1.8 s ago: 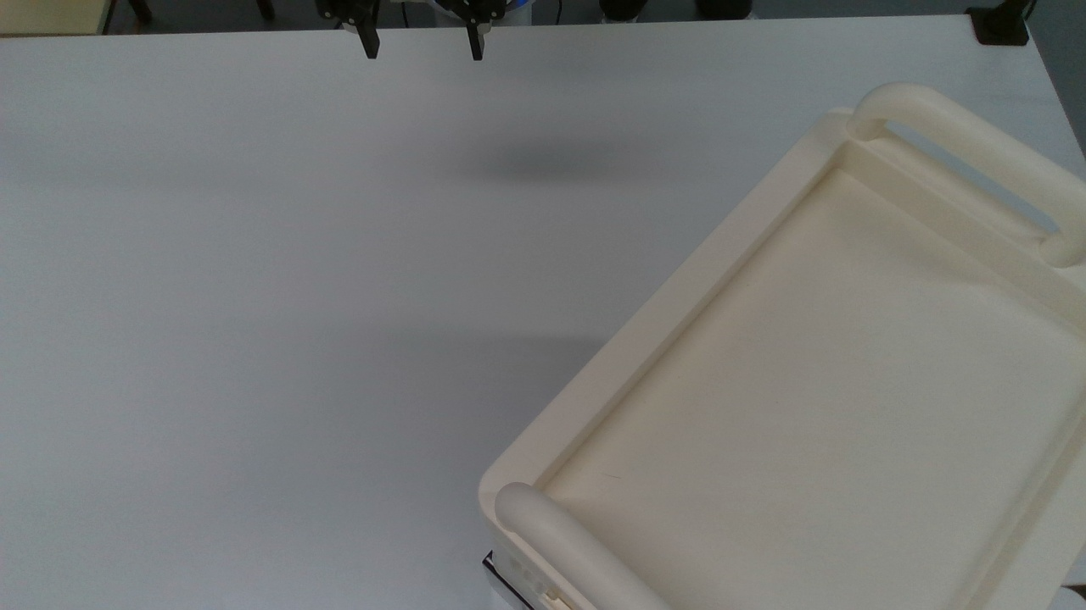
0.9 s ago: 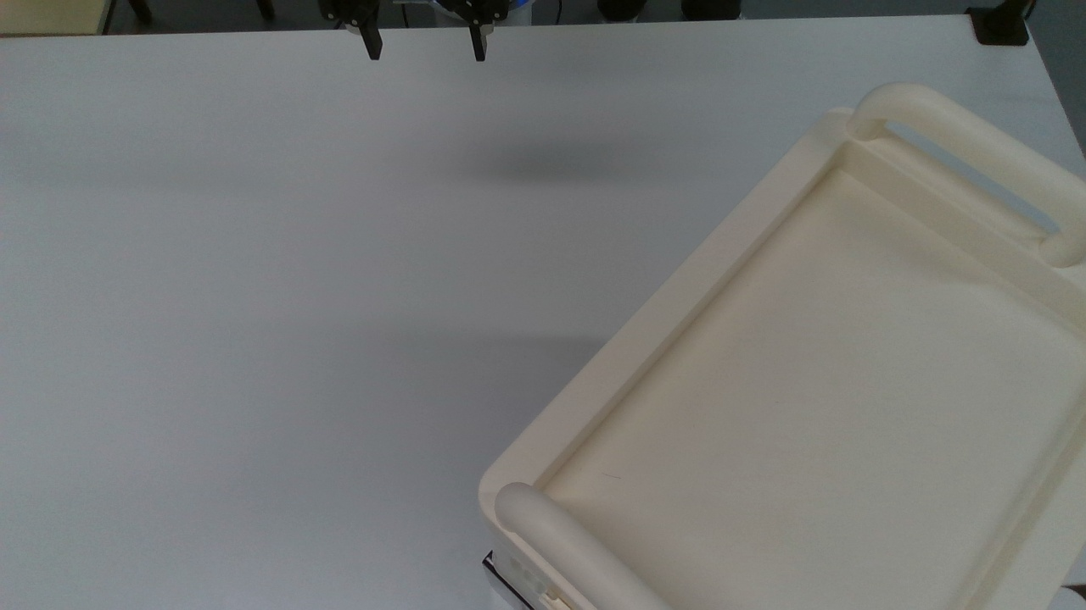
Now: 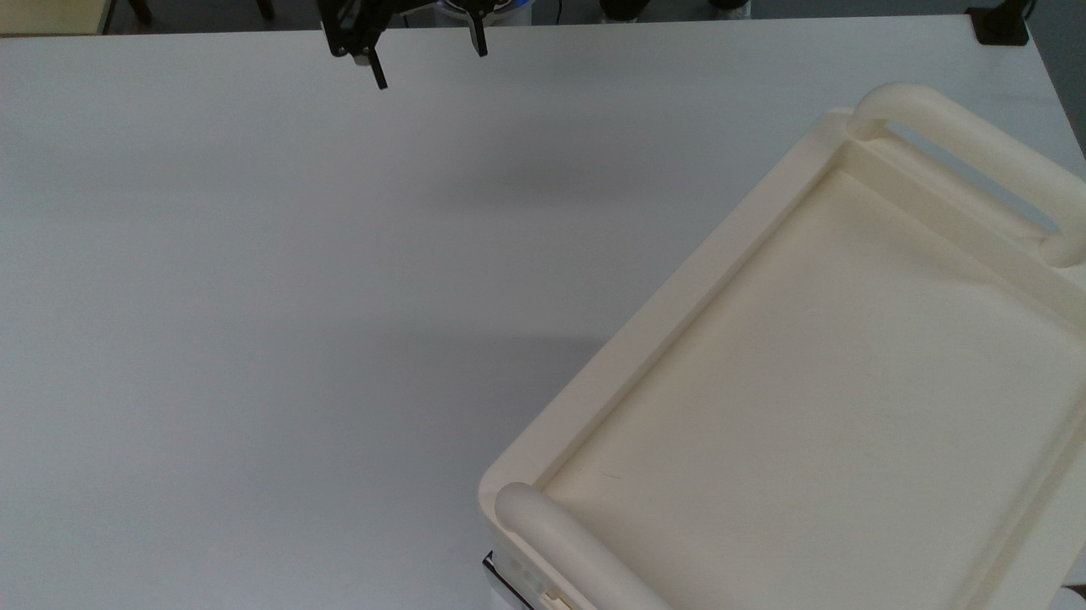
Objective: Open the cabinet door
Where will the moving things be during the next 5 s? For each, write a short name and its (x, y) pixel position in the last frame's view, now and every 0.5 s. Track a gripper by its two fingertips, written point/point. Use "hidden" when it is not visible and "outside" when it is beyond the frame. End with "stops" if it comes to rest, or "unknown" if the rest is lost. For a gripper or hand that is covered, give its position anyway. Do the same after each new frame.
gripper: (388, 86)/(479, 57) (491, 115)/(534, 84) (600, 147)/(621, 128) (677, 218)/(687, 208) (690, 239)/(706, 223) (695, 242)/(713, 224) (712, 246)/(720, 238) (713, 242)/(714, 241) (715, 244)/(725, 235) (713, 250)/(737, 229) (725, 262)/(737, 252)

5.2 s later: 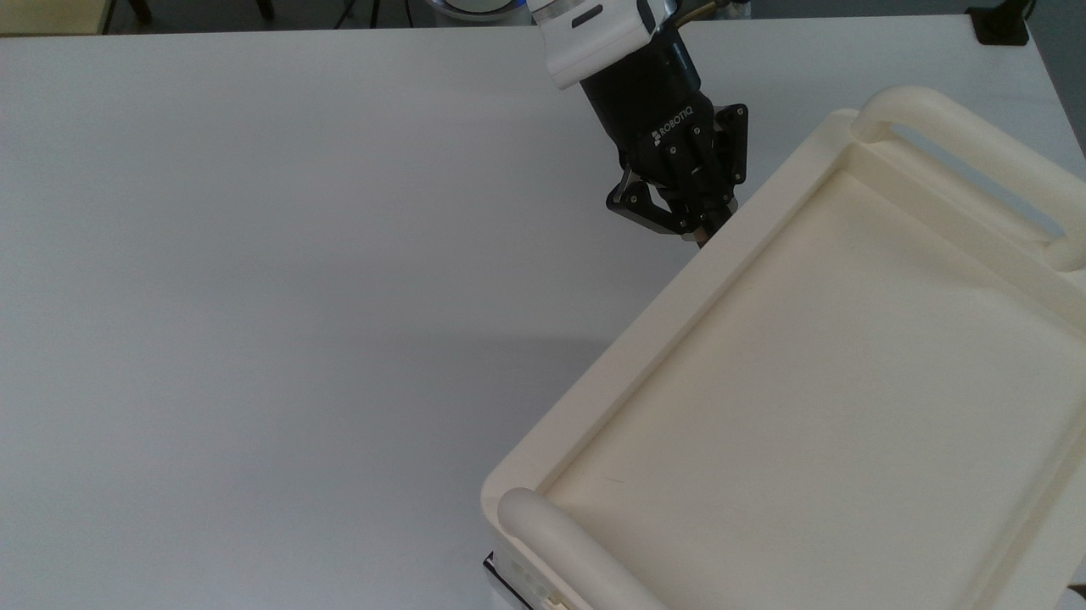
cream cabinet door with copper handle: hidden hidden (652, 310) (621, 295) (558, 279) (517, 278) (499, 283) (491, 284) (474, 290) (454, 296) (431, 307)
gripper: (725, 261)/(736, 252) (725, 260)/(735, 250) (695, 239)/(706, 230) (637, 227)/(660, 208) (499, 194)/(555, 152) (393, 189)/(459, 148) (346, 186)/(439, 133) (394, 182)/(488, 127) (362, 210)/(463, 164) (325, 209)/(428, 168) (280, 232)/(387, 199)

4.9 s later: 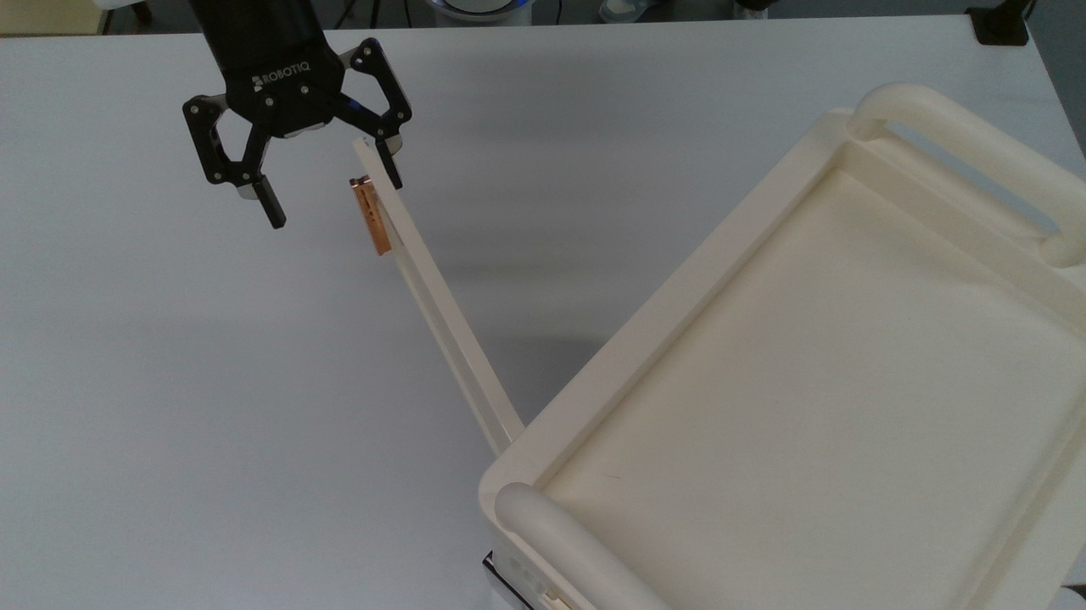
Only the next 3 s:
cream cabinet door with copper handle: (438, 303) (413, 317) (386, 336) stops
gripper: (287, 224)/(394, 189) (242, 238)/(351, 210) (192, 249)/(304, 226) (177, 195)/(288, 170) (230, 41)/(335, 19) outside (341, 18)/(442, 5)

